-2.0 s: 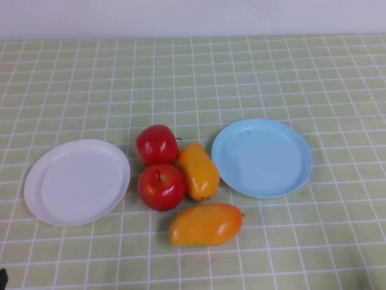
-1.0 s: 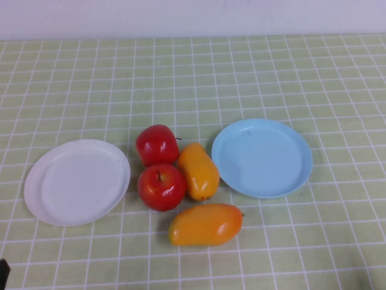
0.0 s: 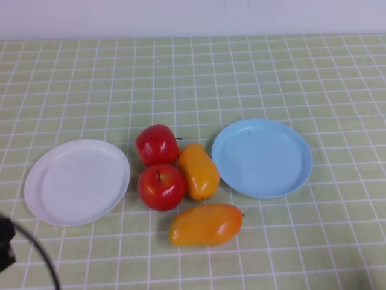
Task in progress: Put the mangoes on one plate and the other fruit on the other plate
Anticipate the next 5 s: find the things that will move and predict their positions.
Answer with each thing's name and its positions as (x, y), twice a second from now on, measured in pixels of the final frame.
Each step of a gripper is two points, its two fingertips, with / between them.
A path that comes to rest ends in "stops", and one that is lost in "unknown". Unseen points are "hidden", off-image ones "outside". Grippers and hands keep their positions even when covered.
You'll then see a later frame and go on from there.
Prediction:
large red apple: (162, 187) (162, 187) (162, 187) (162, 187) (162, 187) (154, 186) (112, 180) (71, 175) (70, 182) (60, 195) (60, 198)
robot's left gripper: (2, 231)/(2, 231) (81, 178)/(81, 178) (147, 173)/(159, 178) (144, 170)/(179, 187) (147, 171)/(179, 190) (150, 173)/(177, 189) (113, 150)/(144, 166) (42, 155)/(75, 164) (31, 145)/(71, 156) (100, 122)/(136, 139) (134, 131)/(172, 130)

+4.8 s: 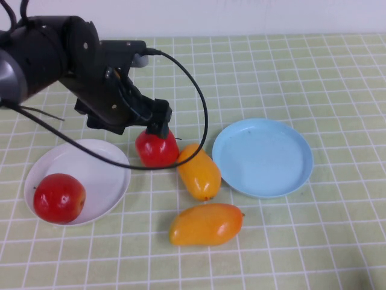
small red apple: (157, 146) (157, 146) (156, 145) (151, 137) (146, 129) (126, 135) (95, 149) (70, 159) (52, 162) (46, 163) (47, 162)
robot's left gripper: (127, 130)/(165, 134) (136, 140)/(174, 134) (134, 147)/(171, 141) (141, 146)/(176, 139) (140, 140)/(172, 138) (83, 140)/(118, 147) (78, 141)/(110, 152) (69, 148)/(108, 160) (58, 134)/(99, 146) (57, 126)/(100, 138) (50, 101)/(51, 101)

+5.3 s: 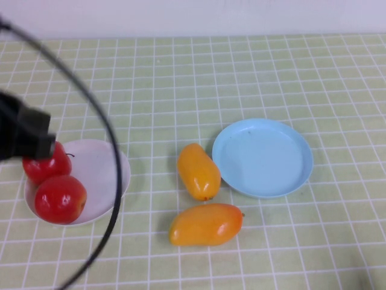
robot's left gripper: (38, 123)/(39, 123) outside/(0, 185) (23, 168)/(23, 168) outside outside outside stops
robot's right gripper: outside outside outside outside outside outside outside outside outside outside (319, 237)/(319, 237)

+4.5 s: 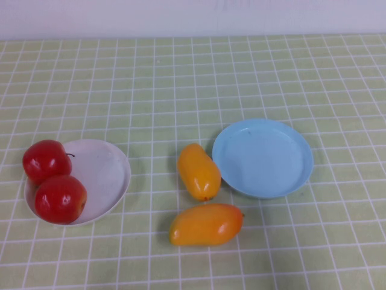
red-tinged orange mango: (206, 225) (206, 225) (206, 225) (205, 225) (203, 225) (200, 226) (221, 196) (241, 166) (248, 153) stops
robot's right gripper: outside (319, 237)/(319, 237) (218, 230)/(222, 191) (211, 241)/(213, 204) (205, 245)/(207, 211) (199, 242)/(210, 211) (220, 137)/(251, 127) (239, 160)/(267, 154) (235, 139)/(269, 129) (190, 154)/(224, 138) (179, 181)/(211, 164)

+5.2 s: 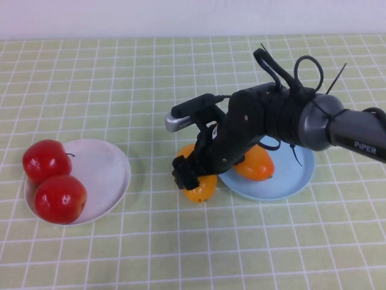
red-tinged orange mango: (248, 157) (262, 159) (267, 159) (265, 156) (264, 154) (270, 152) (278, 150) stops
yellow-orange mango: (197, 173) (197, 155) (207, 150) (222, 154) (238, 157) (242, 162) (244, 167) (246, 166) stops
blue plate: (265, 160) (265, 162) (265, 163) (265, 163) (265, 163) (264, 165) (261, 168) stops
robot's right gripper: (179, 183)/(210, 167) (182, 181)/(208, 167) (241, 117)/(273, 109) (291, 133)/(325, 127) (244, 161)/(265, 139) (230, 188)/(249, 167) (233, 178)/(253, 159) (237, 167)/(266, 146) (266, 145)/(280, 135) (323, 184)/(323, 184) (337, 223)/(337, 223)

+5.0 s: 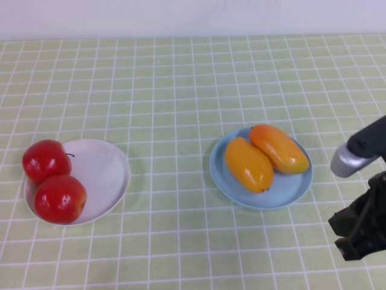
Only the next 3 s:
robot's right gripper: (337, 223)/(337, 223) outside outside outside outside outside outside

